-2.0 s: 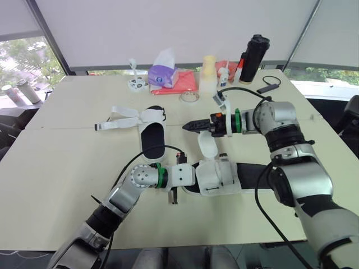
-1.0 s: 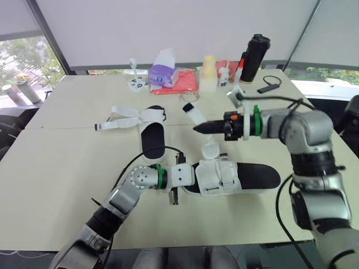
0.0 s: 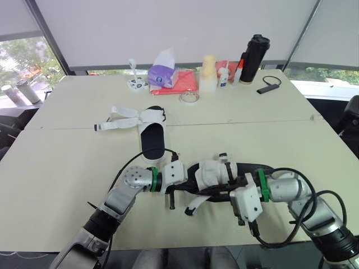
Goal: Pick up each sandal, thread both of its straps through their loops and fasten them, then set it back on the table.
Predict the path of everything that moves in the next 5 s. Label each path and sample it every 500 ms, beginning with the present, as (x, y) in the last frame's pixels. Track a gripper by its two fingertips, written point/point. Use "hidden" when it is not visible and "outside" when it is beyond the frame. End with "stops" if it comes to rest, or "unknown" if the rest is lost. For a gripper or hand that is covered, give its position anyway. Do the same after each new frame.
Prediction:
white and black sandal: (231, 178) (233, 179) (235, 179) (237, 180) (238, 181) stops
white and black sandal: (152, 133) (153, 133) (155, 133) (156, 134) (158, 134) stops
left gripper: (199, 183)/(199, 186) (200, 184)/(200, 187) (202, 184)/(202, 187) (203, 185)/(203, 187) (205, 186)/(205, 188) stops
right gripper: (196, 193)/(197, 194) (208, 208)/(225, 239) (236, 192)/(242, 229) (231, 200)/(228, 226) (225, 208)/(213, 224) (211, 210)/(210, 211) (207, 188)/(206, 190) (207, 175)/(205, 177) (211, 176)/(209, 177) (213, 176)/(212, 178) (215, 175)/(214, 177)

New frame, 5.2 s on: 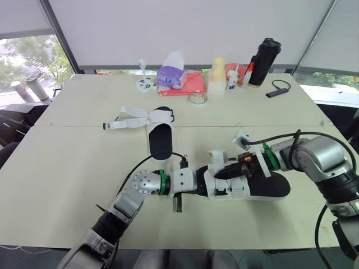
right gripper: (215, 175)/(214, 177) (215, 182)/(214, 184) (220, 185)/(216, 201) (229, 191)/(222, 222) (231, 205)/(224, 228) (224, 200)/(215, 219) (222, 197)/(214, 218) (225, 195)/(214, 215) (226, 194)/(214, 212) (222, 196)/(211, 215) (219, 199)/(209, 218)

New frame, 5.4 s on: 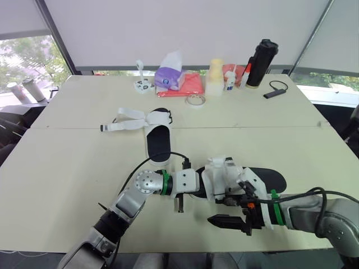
right gripper: (216, 201)/(207, 220) (219, 217)/(213, 228) (222, 232)/(220, 237) (227, 243)/(226, 247) (226, 197)/(225, 201) (215, 168)/(213, 173) (217, 156)/(209, 169) (221, 148)/(212, 161) (212, 158)/(212, 161) (202, 162)/(202, 165) (202, 158)/(202, 161)

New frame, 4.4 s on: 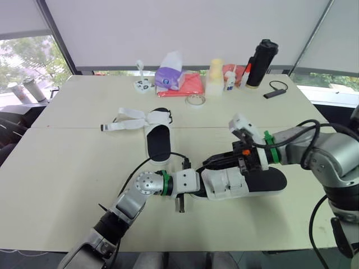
white and black sandal: (238, 181) (237, 181) (236, 180) (236, 180) (236, 180) (236, 180) (234, 179) (232, 178) (229, 177) stops
white and black sandal: (158, 135) (158, 135) (157, 135) (157, 135) (157, 135) (157, 135) (155, 135) (153, 135) (151, 134) stops
left gripper: (208, 188)/(208, 191) (208, 187)/(208, 190) (207, 187)/(207, 189) (207, 187)/(207, 189) (208, 187)/(208, 190) (207, 187)/(207, 190) (204, 186)/(204, 189) (198, 183)/(198, 185) (182, 171)/(182, 174) (179, 160)/(179, 162) (179, 156)/(179, 158)
right gripper: (203, 163)/(203, 165) (201, 159)/(202, 163) (204, 153)/(205, 156) (206, 152)/(206, 155) (207, 159)/(208, 161) (218, 150)/(210, 166) (233, 143)/(227, 165) (242, 139)/(239, 165) (229, 147)/(233, 174) (214, 161)/(219, 176) (209, 165)/(213, 171)

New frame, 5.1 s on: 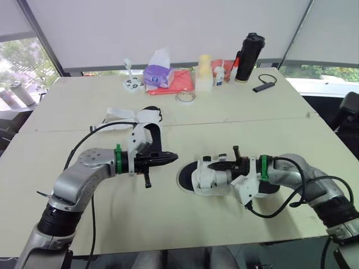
white and black sandal: (227, 178) (243, 141) (254, 124) (258, 133) (261, 134) stops
white and black sandal: (149, 133) (149, 133) (147, 134) (145, 134) (148, 134) (149, 133) (149, 133) (152, 135) (157, 138) (162, 140) (168, 156)
left gripper: (178, 156)/(178, 157) (181, 154)/(181, 156) (183, 153)/(183, 155) (184, 153)/(184, 155) (179, 147)/(179, 149) (156, 127)/(160, 134) (147, 118)/(154, 129) (154, 120)/(159, 129) (162, 122)/(165, 130) (170, 124)/(171, 130) (185, 140)/(182, 143)
right gripper: (208, 166)/(211, 170) (228, 126)/(228, 130) (244, 107)/(242, 110) (253, 114)/(246, 121) (256, 124)/(242, 139) (230, 141)/(217, 159) (213, 145)/(201, 162) (212, 144)/(199, 162) (213, 143)/(200, 161) (215, 143)/(201, 161) (219, 142)/(205, 160)

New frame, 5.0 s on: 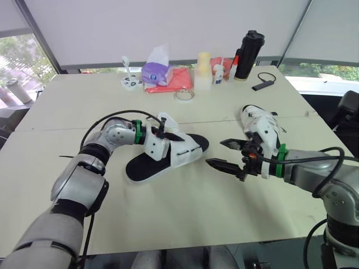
white and black sandal: (168, 156) (167, 167) (167, 167) (167, 167) (167, 167) (168, 167) (170, 170) (168, 170) (167, 170) stops
left gripper: (185, 140)/(182, 143) (187, 146)/(185, 152) (173, 142)/(171, 161) (177, 146)/(175, 159) (182, 154)/(179, 158) (183, 156)/(181, 160) (185, 161)/(183, 164) (174, 151)/(173, 162) (162, 140)/(164, 159) (150, 130)/(154, 156) (142, 136)/(150, 156)
right gripper: (219, 142)/(205, 160) (221, 142)/(206, 160) (219, 142)/(205, 160) (219, 142)/(204, 160) (219, 142)/(204, 160) (219, 142)/(204, 160) (220, 142)/(205, 161) (219, 142)/(205, 162) (218, 143)/(206, 163) (218, 143)/(206, 164) (205, 155)/(204, 160)

